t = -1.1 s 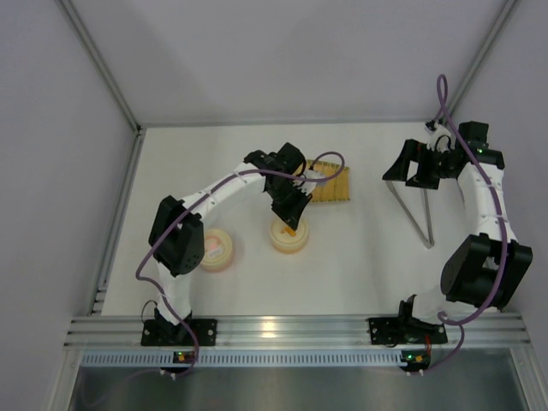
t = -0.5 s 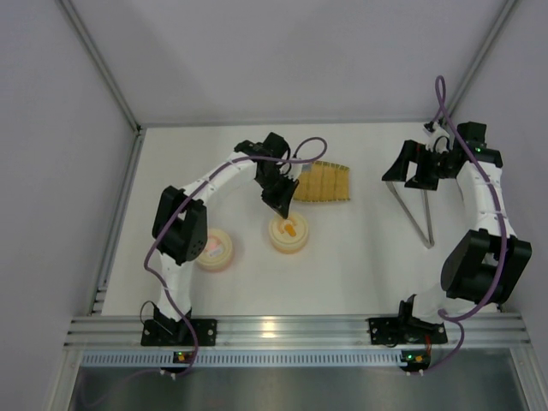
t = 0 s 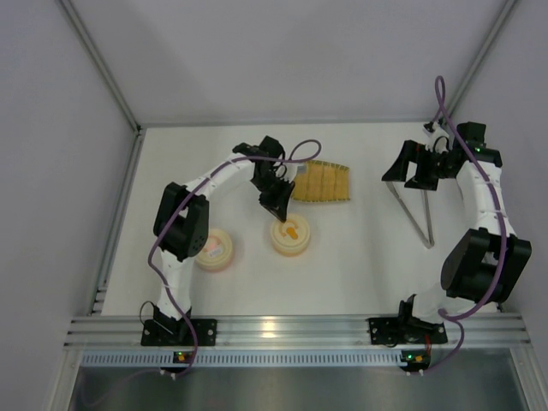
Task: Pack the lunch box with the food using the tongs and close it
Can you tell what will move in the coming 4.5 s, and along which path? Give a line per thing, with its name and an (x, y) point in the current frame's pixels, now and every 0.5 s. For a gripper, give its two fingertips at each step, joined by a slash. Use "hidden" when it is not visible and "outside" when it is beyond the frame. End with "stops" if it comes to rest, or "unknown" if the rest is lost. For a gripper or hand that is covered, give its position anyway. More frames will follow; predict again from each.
round pink lidded container: (212, 250) (212, 250) (212, 250) (212, 250) (213, 250) (220, 252) (238, 247) (244, 233) stops
robot's left gripper: (285, 221)/(285, 221) (278, 214)/(286, 218) (223, 177)/(244, 183) (169, 238)/(191, 243) (179, 251)/(194, 254) (198, 254)/(204, 253) (220, 248)/(224, 247) (226, 226)/(230, 225) (214, 209)/(234, 210) (187, 202)/(215, 205)
robot's right gripper: (383, 178)/(405, 185) (383, 178)/(405, 185) (356, 183)/(379, 182) (345, 193)/(369, 186) (346, 194)/(370, 186) (347, 195)/(371, 187) (347, 195)/(371, 187) (348, 198)/(372, 189) (350, 196)/(374, 187) (379, 193)/(408, 190)

